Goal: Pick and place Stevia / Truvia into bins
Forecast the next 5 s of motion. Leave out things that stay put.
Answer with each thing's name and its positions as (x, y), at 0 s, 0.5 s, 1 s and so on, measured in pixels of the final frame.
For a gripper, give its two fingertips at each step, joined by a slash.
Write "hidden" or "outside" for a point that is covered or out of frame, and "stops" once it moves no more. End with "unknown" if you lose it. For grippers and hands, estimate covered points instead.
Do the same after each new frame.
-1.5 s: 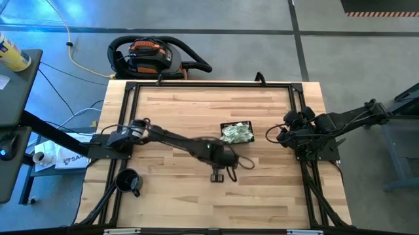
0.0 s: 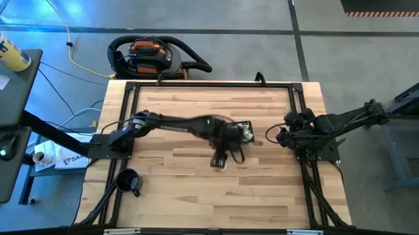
pale green sweetener packet: (223, 167) hidden hidden hidden hidden (222, 136) hidden (222, 136) stops
robot's left gripper: (226, 147)/(225, 156) (222, 160)/(221, 168) (212, 154)/(212, 155) (235, 126)/(235, 127) (234, 126)/(236, 131) (236, 117)/(239, 123) (255, 156)/(256, 163) (204, 137)/(205, 143) (176, 133)/(175, 138) (168, 128)/(167, 132) (168, 129)/(168, 134)
robot's right gripper: (280, 126)/(288, 119) (276, 135)/(283, 127) (270, 136)/(277, 128) (263, 130)/(270, 123) (263, 132)/(269, 125) (263, 123)/(269, 115) (268, 157)/(265, 147) (282, 139)/(278, 131) (280, 135)/(276, 125) (274, 132)/(270, 124) (271, 134)/(267, 125)

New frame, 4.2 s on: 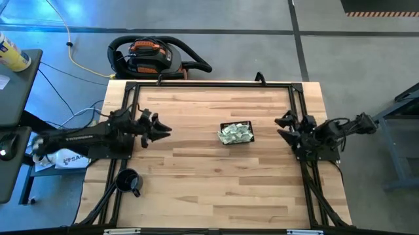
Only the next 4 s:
robot's right gripper: (279, 131)/(275, 121) (273, 132)/(269, 123) (271, 137)/(267, 128) (265, 136)/(263, 127) (263, 132)/(263, 125) stops

